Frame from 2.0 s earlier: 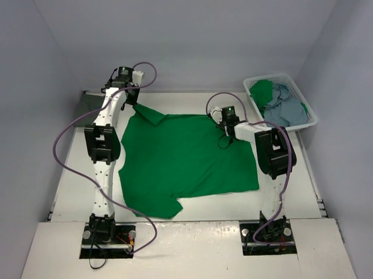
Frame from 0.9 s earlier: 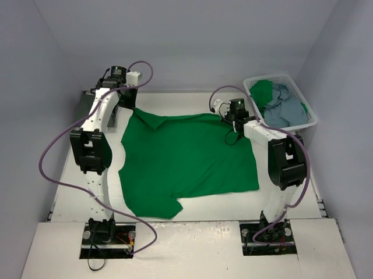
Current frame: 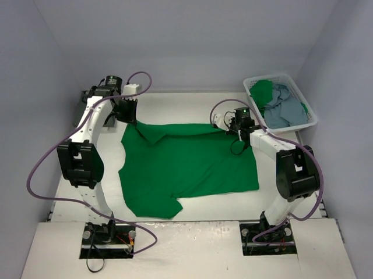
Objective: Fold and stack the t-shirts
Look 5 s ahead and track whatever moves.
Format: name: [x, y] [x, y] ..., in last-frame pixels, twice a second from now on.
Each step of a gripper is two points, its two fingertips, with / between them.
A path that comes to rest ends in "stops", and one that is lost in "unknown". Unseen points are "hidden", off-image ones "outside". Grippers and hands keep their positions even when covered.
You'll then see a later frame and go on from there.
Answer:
green t-shirt: [183, 164] [183, 166] [184, 168] [185, 170] stops
robot's left gripper: [136, 126]/[136, 126] [138, 134]/[138, 134] [135, 138]/[135, 138] [145, 156]/[145, 156] [140, 165]/[140, 165] [133, 155]/[133, 155] [130, 161]/[130, 161] [127, 160]/[132, 163] [134, 153]/[136, 154] [141, 155]/[141, 155] [142, 159]/[142, 159]
robot's right gripper: [241, 127]/[241, 127] [243, 131]/[243, 131] [245, 133]/[245, 133] [246, 138]/[246, 138] [249, 151]/[249, 151] [249, 145]/[249, 145] [250, 148]/[250, 147] [252, 156]/[252, 148] [249, 147]/[251, 138] [240, 151]/[240, 151] [237, 148]/[237, 148]

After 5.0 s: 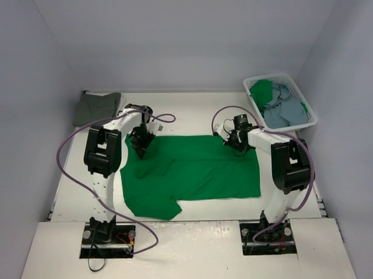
green t-shirt: [185, 171] [180, 154] [180, 145] stops
robot's left gripper: [142, 159]/[142, 159] [135, 142]/[135, 142] [135, 132]/[137, 132] [121, 106]/[127, 108] [124, 160]/[128, 165] [120, 167]/[124, 172] [120, 165]/[126, 170] [122, 166]/[128, 172] [128, 169]/[134, 175] [139, 173]/[144, 182] [140, 179]/[144, 191]
robot's right gripper: [237, 148]/[237, 148] [230, 132]/[230, 132] [228, 124]/[229, 123] [234, 116]/[237, 113] [240, 170]/[243, 165] [243, 175]/[246, 166] [240, 173]/[242, 166] [241, 174]/[242, 169] [241, 169]/[241, 169] [244, 167]/[244, 167] [244, 165]/[244, 165]

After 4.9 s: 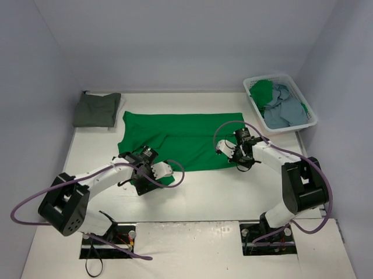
green t-shirt: [179, 145] [178, 145] [178, 144] [179, 141] [182, 135] [185, 132] [186, 131] [186, 130] stops
robot's left gripper: [139, 180]/[143, 192] [143, 184]/[143, 185] [142, 180]/[142, 180] [141, 168]/[141, 168] [136, 143]/[136, 143] [144, 130]/[144, 130] [143, 126]/[143, 126] [141, 116]/[141, 116] [141, 119]/[141, 119] [138, 120]/[139, 121] [131, 116]/[137, 122]
robot's right gripper: [244, 165]/[244, 165] [244, 165]/[244, 165] [245, 162]/[245, 162] [247, 152]/[247, 152] [243, 141]/[243, 141] [239, 124]/[239, 124] [240, 123]/[240, 123] [240, 114]/[240, 114] [239, 117]/[239, 117] [239, 117]/[242, 113] [239, 116]/[243, 112]

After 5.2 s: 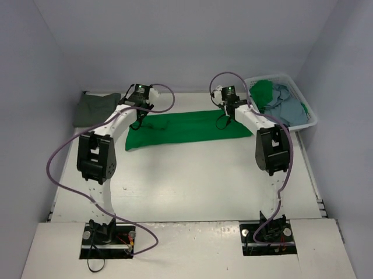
green t-shirt: [187, 128] [187, 128] [187, 127] [185, 144] [183, 160] [184, 167] stops
robot's left gripper: [128, 111]/[135, 116] [138, 126]/[138, 126] [145, 135]/[145, 135] [145, 124]/[145, 124] [157, 120]/[157, 120] [166, 113]/[170, 117] [162, 103]/[171, 111] [131, 87]/[147, 101] [97, 163]/[114, 176] [97, 164]/[115, 174] [98, 164]/[116, 173]
robot's right gripper: [237, 112]/[240, 109] [229, 123]/[229, 123] [228, 123]/[228, 123] [224, 149]/[224, 149] [199, 182]/[199, 182] [187, 201]/[187, 201] [186, 187]/[186, 182] [201, 157]/[204, 150] [199, 192]/[199, 183] [198, 218]/[194, 208] [199, 225]/[193, 212]

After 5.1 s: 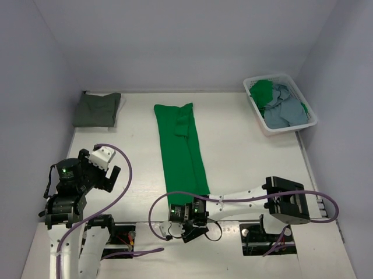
green t-shirt: [184, 168] [184, 168] [184, 169] [183, 168] [181, 163] [181, 153] [179, 148] [179, 144] stops
robot's right gripper: [199, 228]/[193, 215] [198, 228]/[194, 219] [198, 226]/[196, 222] [192, 220]/[192, 220] [185, 203]/[185, 203] [183, 173]/[183, 173] [181, 157]/[181, 157] [180, 151]/[180, 151] [181, 146]/[181, 146] [180, 141]/[180, 141] [178, 139]/[178, 136]

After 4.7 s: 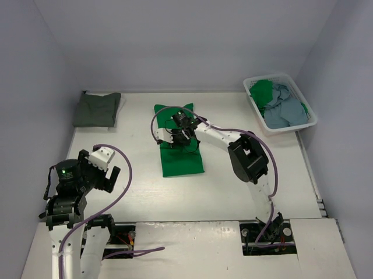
robot's right gripper: [179, 143]/[179, 143] [178, 135]/[178, 131] [183, 124]/[185, 120] [184, 129]/[184, 129] [188, 160]/[188, 160] [190, 153]/[190, 153] [191, 146]/[191, 146] [190, 141]/[190, 141] [179, 148]/[180, 144] [180, 159]/[180, 159] [176, 161]/[176, 161]

